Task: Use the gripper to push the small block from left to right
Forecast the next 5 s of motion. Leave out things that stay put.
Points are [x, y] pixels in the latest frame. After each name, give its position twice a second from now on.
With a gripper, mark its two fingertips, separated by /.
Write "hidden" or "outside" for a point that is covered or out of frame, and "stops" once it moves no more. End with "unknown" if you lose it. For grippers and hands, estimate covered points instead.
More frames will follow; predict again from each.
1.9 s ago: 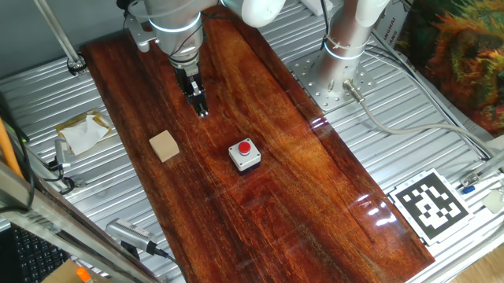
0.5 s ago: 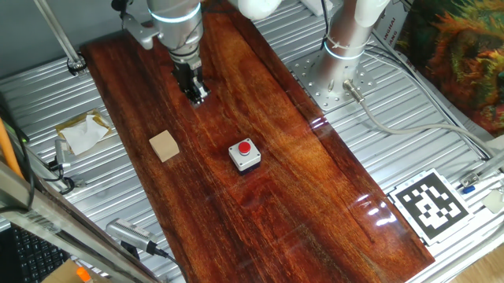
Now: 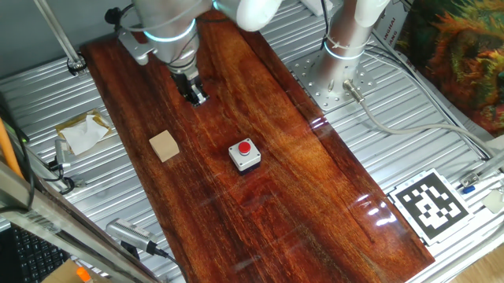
gripper: [194, 104]/[194, 104] [195, 103]/[195, 103] [193, 104]/[193, 104] [174, 111]/[174, 111] [147, 132]/[147, 132] [136, 148]/[136, 148] [138, 151]/[138, 151] [137, 157]/[137, 157] [140, 160]/[140, 160] [148, 156]/[148, 156] [151, 151]/[151, 151]

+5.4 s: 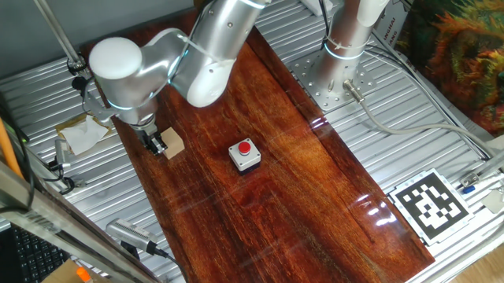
small wooden block: [170, 143] [174, 141] [178, 138] [178, 138] [183, 136] [187, 134] [187, 134] [187, 134] [190, 132] [194, 130] [199, 128]
gripper: [155, 151]/[155, 151] [159, 149]/[159, 149] [163, 146]/[163, 146] [164, 144]/[164, 144] [173, 140]/[173, 140] [172, 141]/[172, 141] [173, 140]/[173, 140] [173, 141]/[173, 141] [176, 140]/[176, 140] [183, 137]/[183, 137] [189, 135]/[189, 135]

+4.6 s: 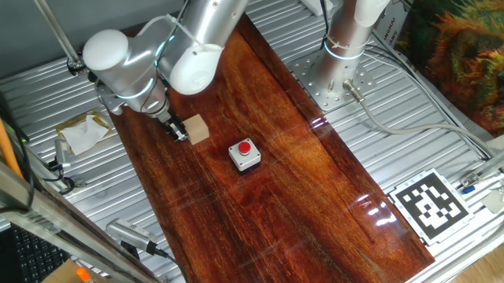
small wooden block: [195, 130] [200, 127] [201, 127] [202, 127] [202, 126] [203, 126] [205, 125] [208, 123] [212, 121] [215, 120] [218, 118]
gripper: [183, 137]/[183, 137] [189, 135]/[189, 135] [189, 135]/[189, 135] [189, 134]/[189, 134] [190, 134]/[190, 134] [191, 133]/[191, 133] [193, 132]/[193, 132] [197, 131]/[197, 131] [201, 130]/[201, 130] [205, 129]/[205, 129] [207, 129]/[207, 129]

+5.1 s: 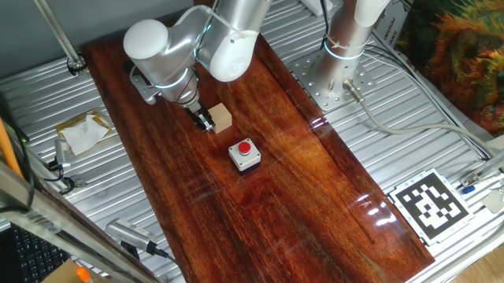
small wooden block: [219, 118] [221, 117] [224, 116] [226, 115] [228, 114] [230, 113] [232, 111] stops
gripper: [208, 129]/[208, 129] [211, 128]/[211, 128] [213, 127]/[213, 127] [216, 125]/[216, 125] [218, 124]/[218, 124] [219, 123]/[219, 123] [219, 114]/[219, 114] stops

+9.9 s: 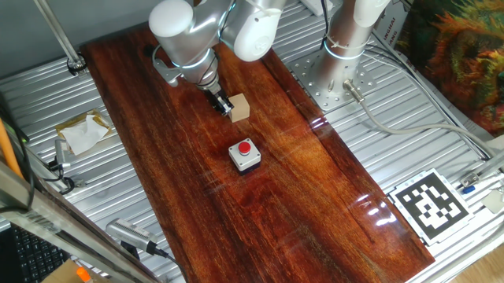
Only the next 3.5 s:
gripper: [224, 113]/[224, 113] [225, 115]/[225, 115] [225, 115]/[225, 115] [221, 114]/[221, 114] [209, 114]/[209, 114] [185, 115]/[185, 115] [182, 111]/[182, 111] [183, 109]/[183, 109]

